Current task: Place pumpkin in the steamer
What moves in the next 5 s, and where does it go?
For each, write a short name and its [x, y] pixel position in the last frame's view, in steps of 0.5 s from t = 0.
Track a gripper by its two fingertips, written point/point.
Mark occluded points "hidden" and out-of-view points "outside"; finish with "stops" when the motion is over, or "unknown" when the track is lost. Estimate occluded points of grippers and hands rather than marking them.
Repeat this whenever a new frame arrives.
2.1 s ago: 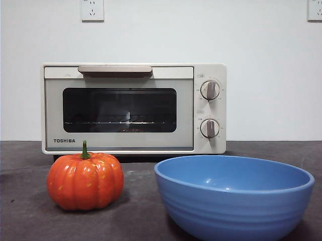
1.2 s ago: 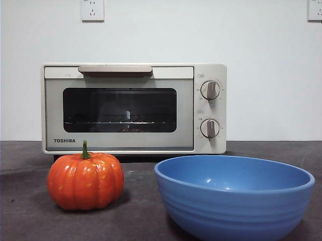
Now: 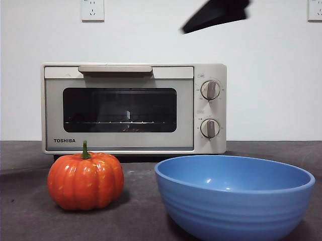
orange pumpkin: [86, 181] [86, 181] [86, 181] [87, 180] [100, 159] [145, 75] [220, 153] [225, 190] stops
left gripper: outside outside outside outside outside outside outside outside outside [56, 11]/[54, 12] [95, 35]/[92, 36]
right gripper: [183, 30]/[185, 32] [65, 84]/[113, 100] [56, 162]/[107, 153] [51, 183]/[103, 164] [67, 160]/[113, 145] [113, 67]/[160, 65] [188, 151]/[230, 136] [194, 188]/[225, 173] [212, 126]/[250, 124] [245, 50]/[286, 64] [266, 41]/[307, 58]

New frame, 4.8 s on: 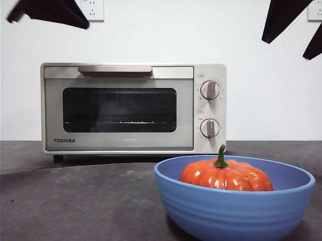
toaster oven door with window: [119, 108] [119, 108] [119, 108] [119, 108] [117, 108] [111, 116] [108, 124] [105, 161] stops
left gripper: [88, 26]/[86, 27] [106, 51]/[103, 52] [116, 64]/[113, 65] [119, 65]/[117, 66] [126, 69]/[123, 70] [113, 93]/[110, 94] [93, 112]/[90, 113] [90, 112]/[86, 113] [61, 36]/[58, 38] outside outside
right gripper: [266, 42]/[306, 59] [267, 39]/[307, 57] [267, 39]/[307, 56] [265, 37]/[306, 55] [262, 35]/[302, 53] [261, 35]/[301, 52] [261, 35]/[301, 52] [260, 33]/[300, 52] [256, 48]/[298, 78] [258, 94]/[297, 115] [259, 143]/[293, 151]

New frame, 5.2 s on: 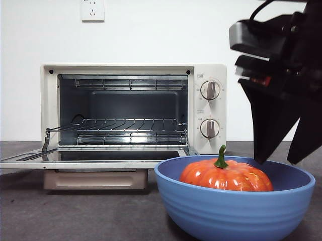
orange pumpkin: [226, 191] [226, 190] [206, 163] [152, 99] [126, 92] [135, 96] [139, 104] [137, 109] stops
blue bowl: [234, 198] [234, 197] [213, 170] [155, 103] [126, 95] [134, 98] [138, 107] [137, 111] stops
right gripper: [259, 162]/[292, 163] [271, 187]/[300, 184] [258, 159]/[274, 157] [201, 96]/[206, 98] [163, 91]/[165, 95] [167, 96]/[169, 99] [167, 105]/[172, 108] [161, 106]/[178, 112] [160, 67]/[179, 73] outside outside

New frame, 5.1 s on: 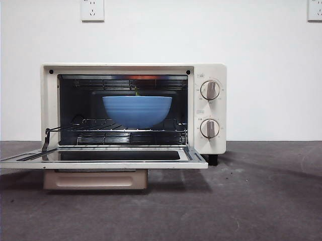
blue bowl: [137, 111] [137, 111] [137, 111] [137, 111] [137, 111] [139, 108] [141, 107] stops
toaster oven door with window: [105, 162] [105, 162] [105, 162] [105, 162] [105, 161] [106, 150] [112, 130] [119, 108] stops
left gripper: outside outside outside [12, 163]/[9, 165] [19, 170]/[17, 171] [27, 160]/[24, 162] [37, 134]/[35, 136] [48, 105]/[47, 107] [54, 80]/[53, 83] [56, 33]/[55, 36] [39, 1]/[38, 3]

